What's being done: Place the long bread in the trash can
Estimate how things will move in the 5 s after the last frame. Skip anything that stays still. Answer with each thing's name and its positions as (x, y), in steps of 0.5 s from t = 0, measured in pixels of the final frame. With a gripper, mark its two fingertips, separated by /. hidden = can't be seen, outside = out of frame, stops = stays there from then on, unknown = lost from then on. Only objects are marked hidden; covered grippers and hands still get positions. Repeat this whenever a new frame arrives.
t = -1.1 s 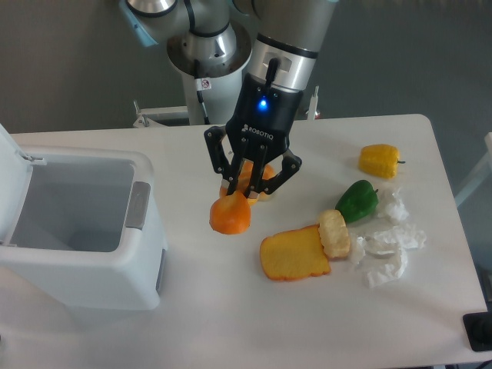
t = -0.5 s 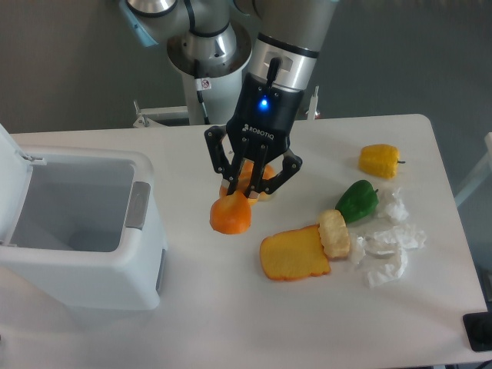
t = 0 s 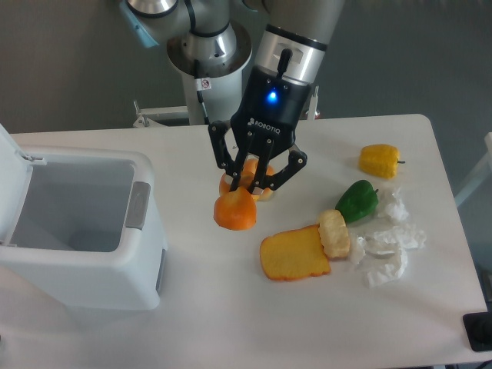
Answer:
long orange bread: (234, 202) (232, 194) (194, 182) (148, 162) (107, 165) (66, 167) (47, 172) (46, 180) (45, 187) (45, 195) (45, 203)
gripper: (244, 208)/(231, 203) (239, 198)/(225, 191) (199, 191)/(184, 183) (162, 176)/(148, 167) (101, 165)/(88, 154) (54, 167)/(42, 156) (31, 187)/(20, 175) (37, 192)/(26, 181) (38, 194)/(28, 183) (39, 203)/(29, 191) (37, 211)/(27, 199)

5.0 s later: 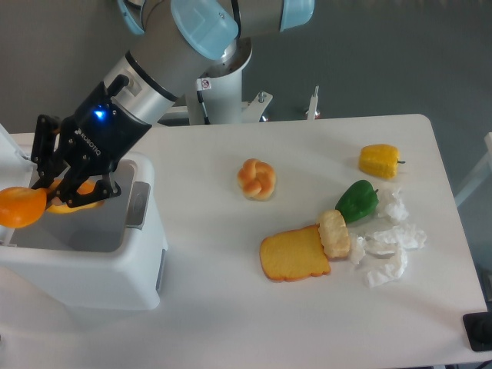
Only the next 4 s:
long orange bread: (45, 203) (45, 205) (46, 208) (53, 219) (64, 239) (68, 248) stops
gripper: (37, 211)/(27, 199) (36, 214)/(27, 203) (43, 216)/(33, 204) (49, 221)/(31, 198) (58, 227)/(27, 188) (67, 229)/(30, 183) (132, 237)/(84, 196) (208, 222)/(152, 197) (246, 208)/(195, 190)

